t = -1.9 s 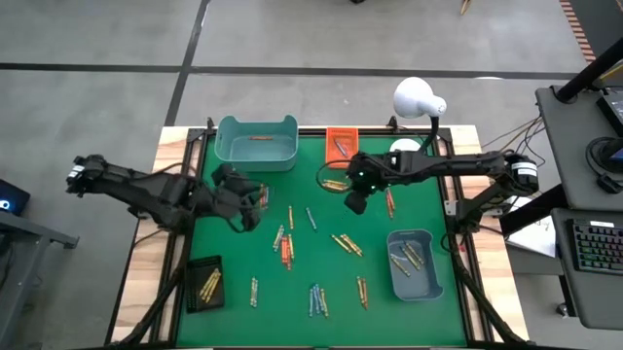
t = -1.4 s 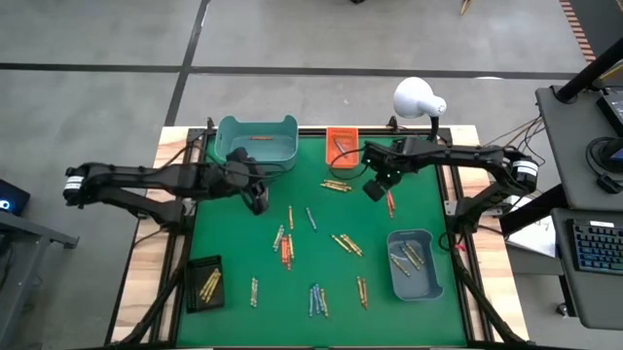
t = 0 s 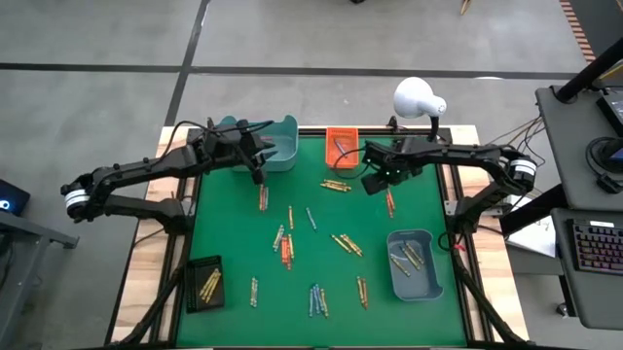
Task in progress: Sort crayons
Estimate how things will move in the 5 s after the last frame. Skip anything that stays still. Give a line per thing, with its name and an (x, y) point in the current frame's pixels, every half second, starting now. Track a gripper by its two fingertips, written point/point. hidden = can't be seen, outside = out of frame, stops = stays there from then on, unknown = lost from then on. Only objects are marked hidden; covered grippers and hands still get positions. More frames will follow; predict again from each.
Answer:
red crayon: (391, 200) (391, 200) (391, 200) (391, 200) (391, 200) (384, 187) (343, 167) (328, 165) (322, 167) (323, 166) (279, 150)
robot's left gripper: (275, 146)/(277, 151) (275, 146)/(276, 151) (275, 145)/(277, 150) (276, 143)/(278, 148) (277, 142)/(279, 146) (287, 151)/(288, 155) (300, 159)/(300, 168) (315, 163)/(316, 173) (329, 166)/(329, 175) (329, 171)/(329, 172) (272, 140)/(272, 140)
robot's right gripper: (382, 184)/(389, 181) (383, 188)/(390, 186) (384, 188)/(390, 186) (386, 189)/(391, 188) (386, 188)/(386, 188) (379, 174)/(379, 174) (338, 156)/(338, 156) (323, 162)/(323, 162) (322, 161)/(322, 161) (323, 160)/(323, 155) (331, 152)/(334, 145)

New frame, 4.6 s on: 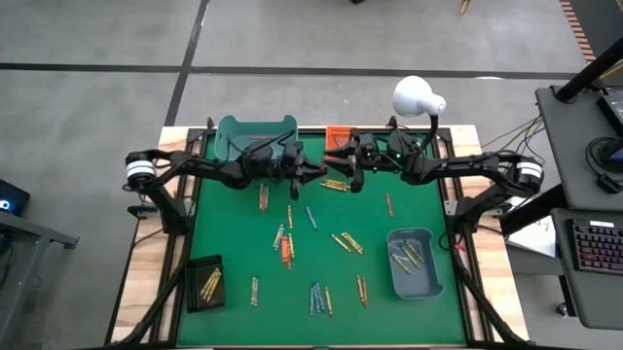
red crayon: (323, 166) (268, 146) (261, 138) (260, 140) hidden hidden hidden hidden hidden (256, 144) (256, 144)
robot's left gripper: (327, 169)/(327, 170) (256, 136)/(256, 136) (247, 136)/(248, 138) (250, 131)/(253, 134) (278, 138)/(280, 141) (294, 158)/(296, 161) (301, 166)/(302, 170) (293, 171)/(294, 175) (289, 165)/(290, 169) (270, 155)/(271, 160) (266, 155)/(266, 159)
robot's right gripper: (324, 159)/(324, 153) (331, 153)/(334, 146) (331, 155)/(334, 148) (332, 157)/(335, 151) (332, 168)/(337, 163) (338, 185)/(343, 180) (350, 197)/(353, 192) (362, 203)/(366, 198) (336, 211)/(340, 207) (312, 213)/(316, 209) (309, 218)/(313, 213)

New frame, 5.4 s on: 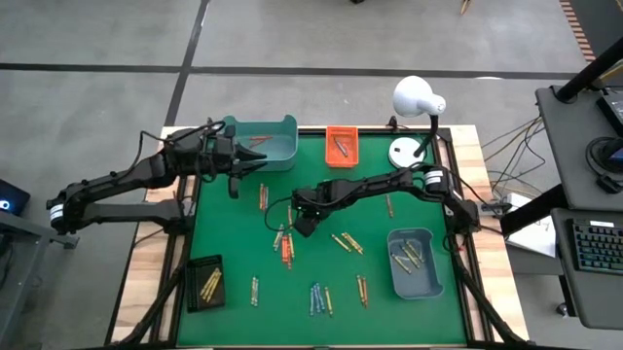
robot's left gripper: (267, 158)/(267, 162) (267, 158)/(267, 162) (267, 158)/(267, 162) (266, 157)/(267, 161) (265, 150)/(266, 154) (270, 153)/(271, 157) (265, 177)/(267, 179) (258, 199)/(261, 201) (254, 194)/(257, 195) (257, 192)/(262, 195) (256, 191)/(263, 195)
robot's right gripper: (310, 218)/(314, 214) (312, 217)/(313, 217) (307, 198)/(307, 198) (326, 144)/(327, 144) (344, 142)/(344, 142) (340, 143)/(346, 139) (335, 140)/(339, 135) (338, 154)/(342, 147) (339, 161)/(342, 155) stops

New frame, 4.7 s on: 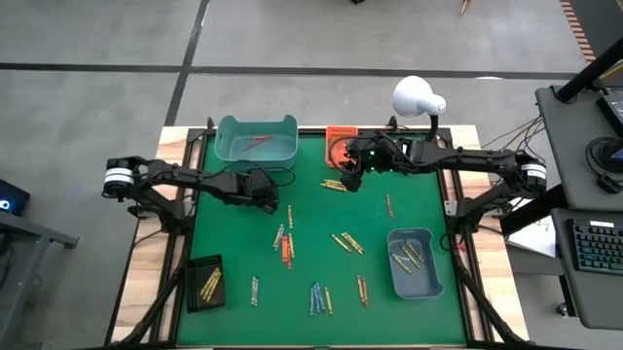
yellow-orange crayon: hidden hidden hidden hidden (243, 239) (217, 266) hidden hidden hidden hidden hidden
robot's left gripper: (256, 191)/(262, 194) (256, 192)/(262, 195) (256, 193)/(261, 196) (252, 191)/(253, 191) (251, 214)/(251, 214) (211, 270)/(211, 270) (200, 275)/(200, 275) (199, 273)/(203, 275) (226, 272)/(230, 275) (244, 258)/(247, 262) (243, 240)/(245, 243)
robot's right gripper: (340, 163)/(343, 157) (340, 163)/(344, 157) (340, 163)/(344, 157) (341, 164)/(344, 158) (341, 167)/(345, 161) (339, 176)/(342, 169) (336, 187)/(338, 180) (334, 199)/(336, 192) (335, 204)/(338, 198) (327, 213)/(330, 207) (328, 228)/(332, 223)

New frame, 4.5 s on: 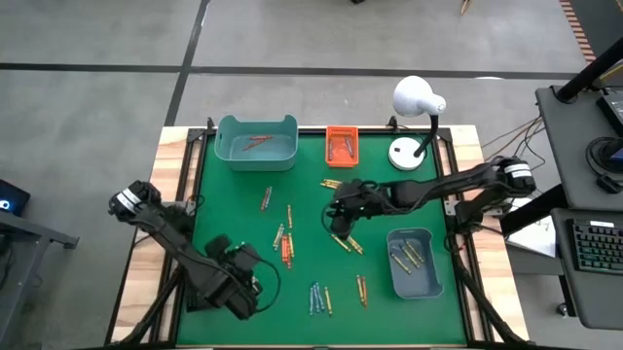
robot's left gripper: (244, 258)/(247, 262) (243, 240)/(245, 243) (250, 239)/(251, 242) (246, 232)/(246, 235) (245, 232)/(246, 234) (245, 232)/(246, 234) (246, 231)/(247, 233) (252, 219)/(254, 221) (258, 207)/(259, 209) (260, 196)/(261, 198) (261, 197)/(264, 201)
robot's right gripper: (327, 213)/(330, 207) (328, 228)/(332, 223) (320, 222)/(323, 218) (304, 219)/(307, 216) (289, 213)/(291, 210) (291, 209)/(294, 206) (308, 209)/(311, 206) (334, 207)/(335, 203) (342, 199)/(342, 196) (339, 189)/(340, 186) (336, 190)/(337, 187)

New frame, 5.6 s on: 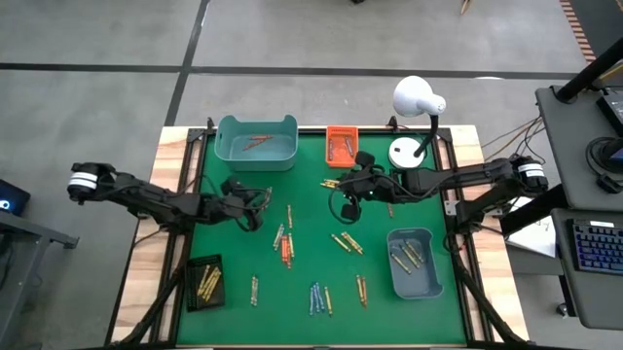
red crayon: (266, 198) (266, 198) (266, 198) (265, 198) hidden hidden hidden (261, 136) (263, 148) hidden hidden
robot's left gripper: (261, 193)/(266, 199) (262, 195)/(266, 200) (260, 194)/(264, 200) (258, 194)/(258, 195) (265, 191)/(265, 191) (262, 131)/(262, 131) (256, 138)/(256, 138) (255, 136)/(255, 136) (258, 133)/(260, 135) (273, 102)/(276, 105) (299, 116)/(300, 120)
robot's right gripper: (335, 184)/(336, 181) (336, 184)/(337, 181) (336, 184)/(337, 181) (336, 184)/(337, 181) (342, 187)/(343, 184) (340, 163)/(340, 160) (347, 127)/(349, 125) (352, 125)/(354, 124) (355, 123)/(357, 122) (353, 126)/(355, 124) (336, 156)/(338, 155)

